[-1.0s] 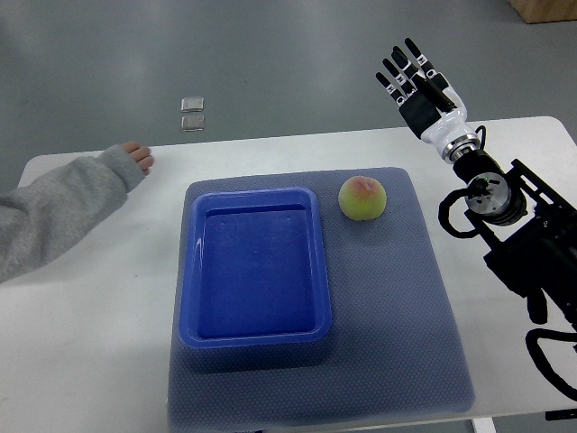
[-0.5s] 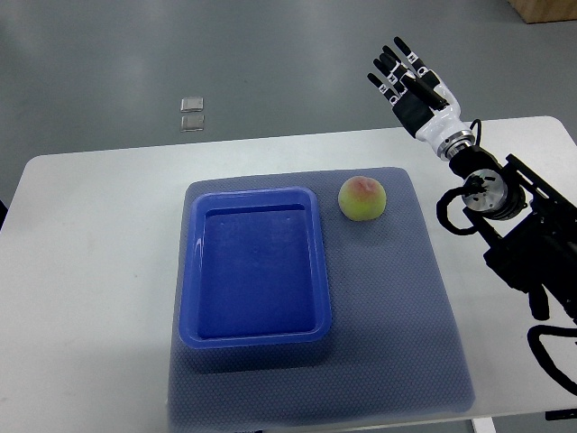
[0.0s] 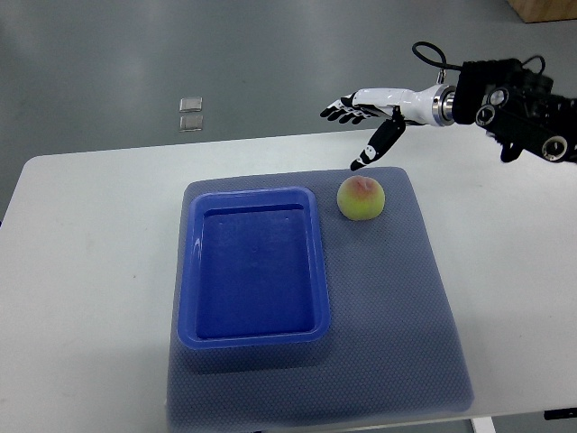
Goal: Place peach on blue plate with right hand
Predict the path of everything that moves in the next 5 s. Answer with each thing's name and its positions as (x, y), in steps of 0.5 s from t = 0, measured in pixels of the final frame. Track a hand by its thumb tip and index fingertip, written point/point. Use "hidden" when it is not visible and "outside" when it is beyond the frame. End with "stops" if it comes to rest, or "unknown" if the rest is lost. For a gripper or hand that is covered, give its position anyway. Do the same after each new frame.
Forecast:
yellow-red peach: (362, 198) (362, 198) (362, 198) (362, 199) (359, 180) (349, 81) (252, 135) (252, 193) (259, 230) (261, 258) (265, 257)
right black-and-white robot hand: (353, 168)/(323, 115) (386, 188)/(338, 153) (377, 208)/(334, 171) (370, 220)/(334, 187) (352, 202)/(331, 183) (340, 110)/(311, 86) (245, 163)/(215, 142) (243, 216)/(219, 195) (258, 252)/(223, 217) (257, 262)/(211, 210) (199, 161)/(160, 88)

